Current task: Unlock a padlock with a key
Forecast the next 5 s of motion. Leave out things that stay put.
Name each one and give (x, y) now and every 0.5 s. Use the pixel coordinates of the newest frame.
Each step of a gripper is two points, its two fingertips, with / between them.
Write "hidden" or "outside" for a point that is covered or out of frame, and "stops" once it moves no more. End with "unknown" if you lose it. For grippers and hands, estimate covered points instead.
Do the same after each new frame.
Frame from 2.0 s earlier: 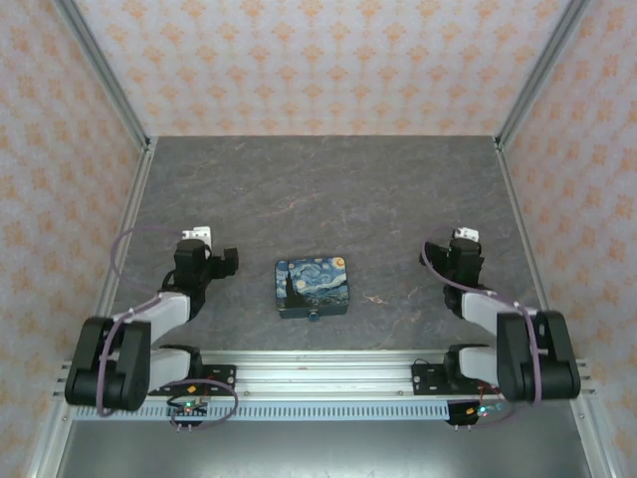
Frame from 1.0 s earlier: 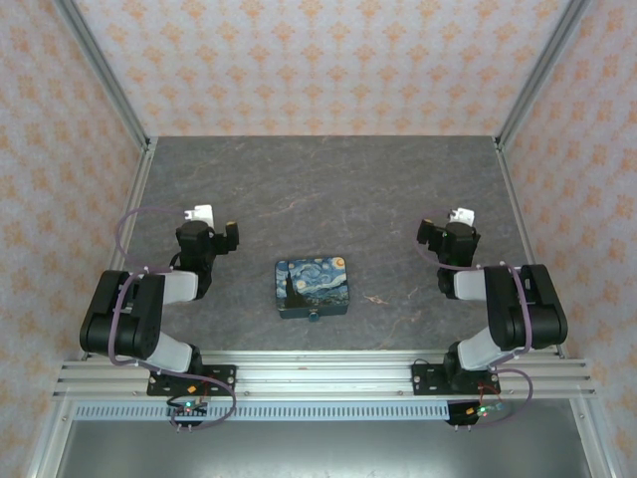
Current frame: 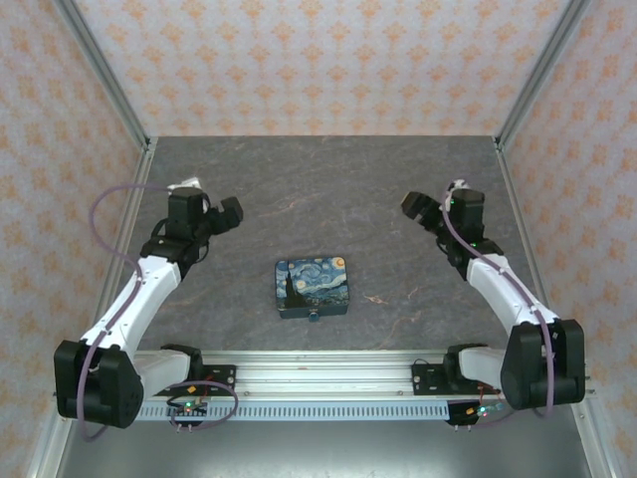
Starry Night tin box: (312, 287) (312, 283) (312, 279) (313, 273) (314, 263) (316, 253) (317, 247) stops
small teal padlock: (314, 316) (314, 312) (315, 308) (316, 301) (316, 291) (317, 280) (317, 274) stops
robot's left gripper: (199, 215)/(234, 205) (249, 271)/(278, 263) (271, 285)/(293, 279) (284, 262)/(304, 256) (285, 244)/(308, 236) (257, 237)/(285, 225) (262, 243)/(290, 231) (274, 247)/(302, 235) stops
robot's right gripper: (403, 200)/(428, 207) (347, 270)/(364, 273) (336, 278)/(348, 281) (339, 253)/(344, 255) (333, 235)/(346, 241) (351, 249)/(369, 254) (355, 278)/(372, 279) (356, 293)/(373, 294) (358, 299)/(372, 299) (356, 304)/(370, 301) (363, 304)/(368, 303)

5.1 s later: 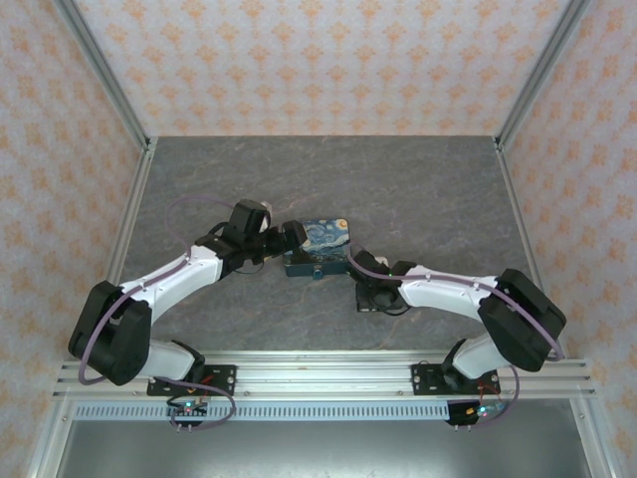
robot's right gripper: (364, 303)/(365, 303) (364, 304)/(364, 304) (357, 293)/(357, 293) (348, 301)/(365, 300) (344, 309)/(360, 307) (339, 303)/(353, 301) (339, 307)/(349, 305) (344, 307)/(344, 307) (333, 298)/(344, 295) (339, 308)/(358, 307) (338, 311)/(356, 312)

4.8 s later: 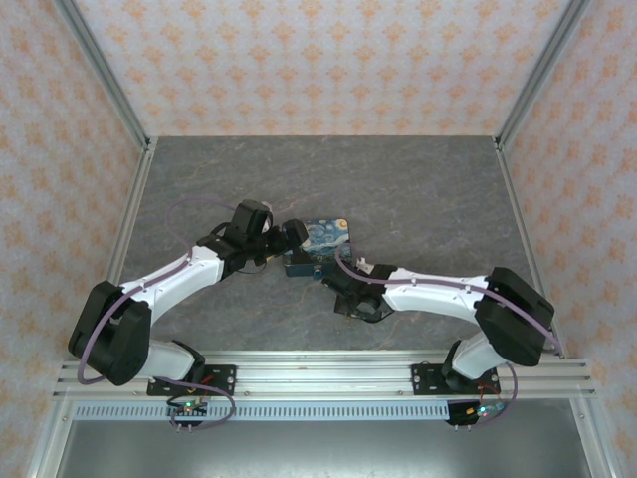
small metal key: (348, 317) hidden hidden hidden hidden hidden hidden hidden hidden (318, 250) (320, 249)
robot's left gripper: (278, 249)/(305, 235) (279, 243)/(306, 230) (278, 245)/(304, 231) (280, 244)/(305, 230) (281, 245)/(306, 230) (281, 246)/(306, 232) (285, 248)/(308, 235) (308, 235)/(319, 226) (313, 233)/(320, 227) (320, 235)/(325, 230) (320, 240)/(325, 235)
robot's right gripper: (339, 310)/(358, 311) (330, 314)/(347, 316) (332, 315)/(348, 318) (335, 318)/(351, 320) (339, 319)/(351, 321) (345, 318)/(346, 318) (341, 283)/(341, 283) (322, 263)/(322, 263) (316, 254)/(316, 254) stops

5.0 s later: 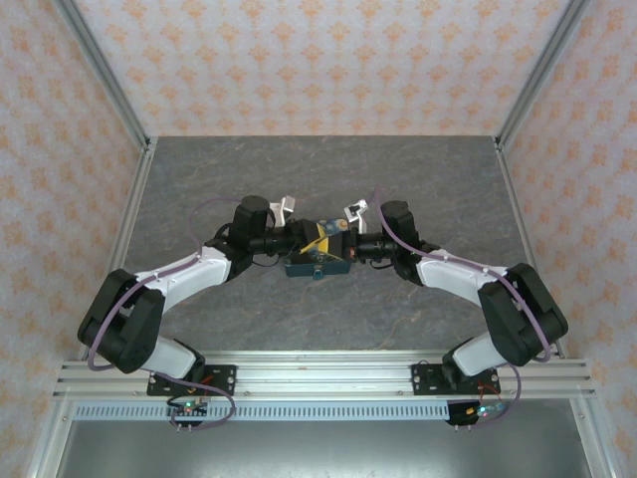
small metal key: (320, 249) (320, 248) (323, 238) (322, 224) (323, 215) (324, 211) (324, 211) (323, 210) (329, 214) (330, 219) (328, 224)
robot's left gripper: (320, 240)/(325, 235) (324, 239)/(326, 237) (324, 235)/(324, 235) (320, 223)/(320, 223) (324, 208)/(324, 208) (325, 200)/(325, 200) (327, 201)/(327, 201) (326, 199)/(326, 199) (311, 213)/(323, 201) (283, 257)/(308, 252) (302, 278)/(323, 281)
robot's right gripper: (318, 250)/(318, 250) (318, 248)/(318, 248) (326, 248)/(331, 248) (354, 233)/(362, 237) (328, 218)/(334, 221) (322, 211)/(326, 214) (320, 212)/(322, 213) (321, 212)/(321, 212) (327, 220)/(327, 221) (333, 223)/(333, 223) (327, 228)/(327, 228)

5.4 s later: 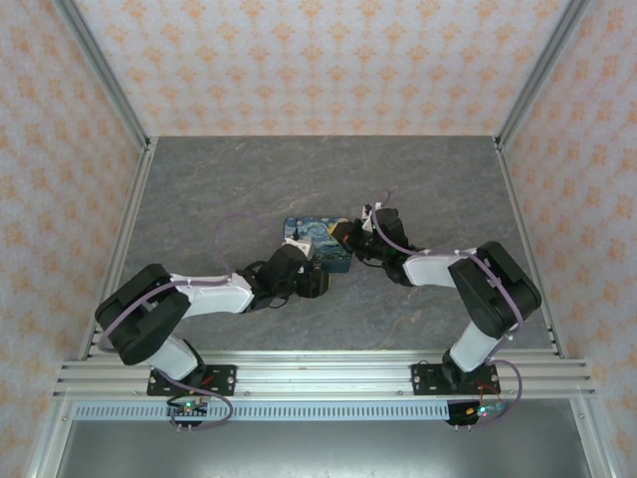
Starry Night tin box: (317, 244) (317, 241) (318, 238) (319, 238) (319, 237) (320, 237) (321, 236) (324, 234) (327, 234) stops
small metal key: (327, 228) (326, 227) (326, 227) (326, 227) (326, 227) (327, 227) (330, 232) (345, 255) (346, 269) (342, 267) (339, 262)
robot's left gripper: (307, 275)/(327, 280) (309, 269)/(327, 274) (320, 266)/(336, 269) (324, 266)/(338, 266) (323, 268)/(334, 266) (323, 268)/(330, 266) (328, 266)/(330, 265) (330, 258)/(332, 257) (333, 259)/(334, 257) stops
robot's right gripper: (326, 232)/(326, 232) (326, 230)/(326, 230) (325, 230)/(325, 230) (325, 229)/(325, 229) (325, 229)/(325, 229) (325, 229)/(325, 229) (328, 227)/(328, 227) (346, 262)/(346, 262) (346, 274)/(346, 274) (342, 269)/(342, 269) (339, 265)/(339, 265)

